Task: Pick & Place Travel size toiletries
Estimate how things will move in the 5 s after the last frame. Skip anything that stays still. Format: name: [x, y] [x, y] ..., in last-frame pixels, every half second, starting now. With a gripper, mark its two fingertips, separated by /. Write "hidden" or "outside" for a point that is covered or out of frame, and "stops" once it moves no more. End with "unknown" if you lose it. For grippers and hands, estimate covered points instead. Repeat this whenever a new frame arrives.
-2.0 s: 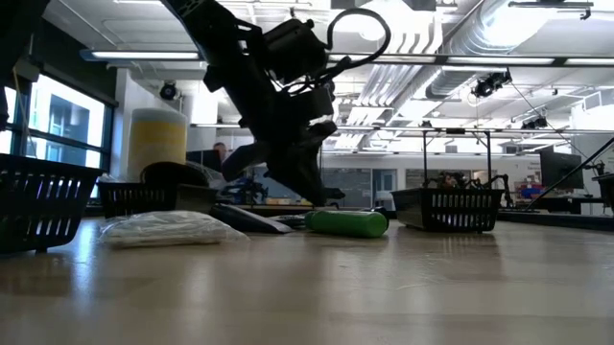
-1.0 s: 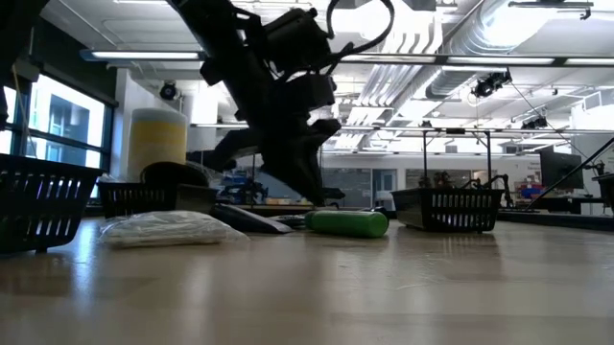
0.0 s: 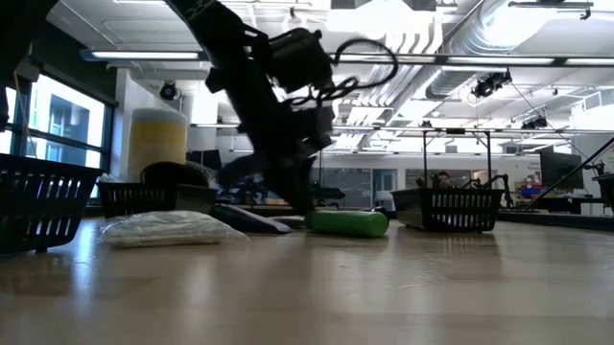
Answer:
green bottle: [346, 223] [341, 223] [341, 223] [341, 223] [343, 224] [344, 224] [345, 224] [346, 224] [346, 223] [344, 214] [331, 167]
robot's left gripper: [312, 216]/[312, 216] [307, 219]/[307, 219] [329, 165]/[329, 165] [336, 168]/[311, 173] [335, 218]/[309, 221] [342, 227]/[319, 230] [341, 228]/[329, 228] [341, 228]/[330, 229] [340, 228]/[330, 229] [340, 228]/[329, 228] [333, 182]/[317, 177]

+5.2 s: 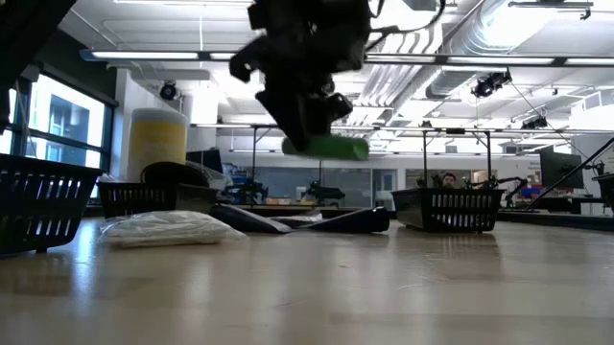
green bottle: [326, 148] [299, 107] [231, 102] [145, 102] [59, 103] [24, 136] [22, 190] [21, 222] stops
robot's left gripper: [320, 156]/[302, 149] [299, 123]/[276, 111] [230, 119]/[206, 107] [120, 113]/[82, 96] [23, 108]/outside outside outside outside [11, 81]/outside [222, 56]/[214, 46] [253, 97]/[252, 93]

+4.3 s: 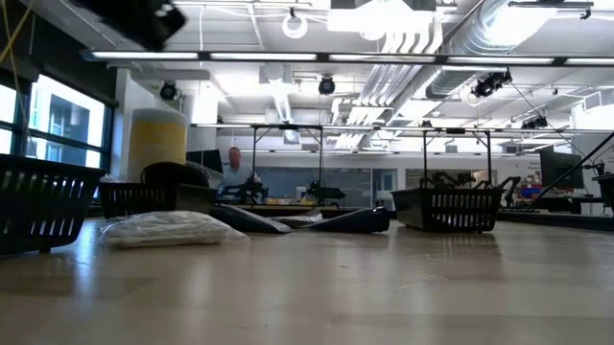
robot's left gripper: [162, 49]/[145, 36] [246, 83]/[244, 77] [260, 102]/[257, 101] [262, 116]/[259, 118] [270, 113]/[264, 115] [288, 118]/[280, 123] [275, 124]/[251, 125] [261, 160]/[226, 155] [247, 199]/[214, 197] [241, 208]/[210, 205] [236, 227]/[207, 226]

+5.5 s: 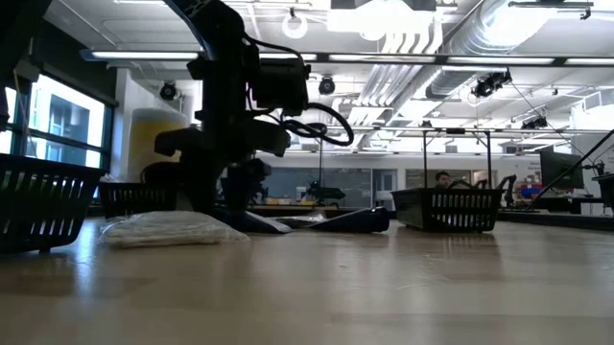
dark blue toiletry tube: [245, 219] [247, 220] [247, 220] [248, 211] [259, 149] [288, 33] [288, 8] [286, 5] stops
robot's left gripper: [232, 228]/[203, 227] [226, 228]/[207, 227] [224, 228]/[210, 228] [224, 228]/[211, 228] [241, 165]/[228, 158] [314, 14]/outside outside outside outside outside outside

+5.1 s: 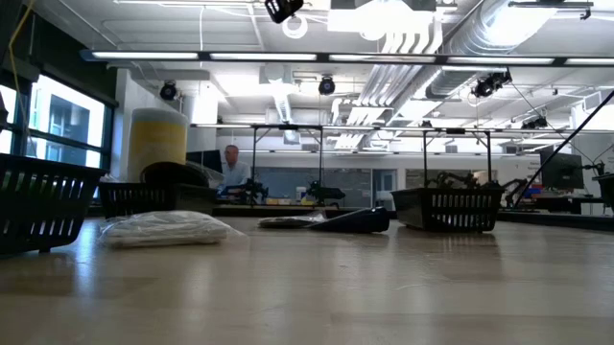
dark blue toiletry tube: [283, 7] [283, 7] [283, 7] [283, 7] [282, 7] [297, 9] [321, 11] [345, 13] [395, 44] [450, 92] [460, 127]
robot's right gripper: outside outside outside outside outside outside outside outside [405, 29]/[405, 29] [450, 71]/[450, 71] [460, 124]/[460, 124]

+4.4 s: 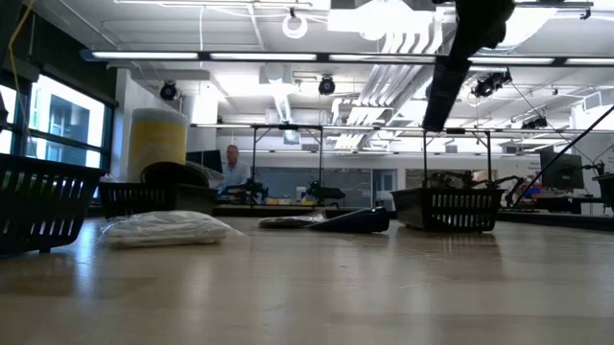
dark blue toiletry tube: [448, 84] [458, 120] [469, 156] [477, 185] [477, 185] [477, 186] [473, 192] stops
robot's right gripper: [448, 67]/[448, 67] [458, 112]/[458, 112] [446, 136]/[446, 136] [440, 135]/[445, 137] [484, 120]/[484, 122] [504, 154]/[504, 154] [450, 173]/[450, 173] [497, 148]/[497, 148] [491, 144]/[491, 144] [508, 159]/[508, 159] [518, 165]/[520, 166]

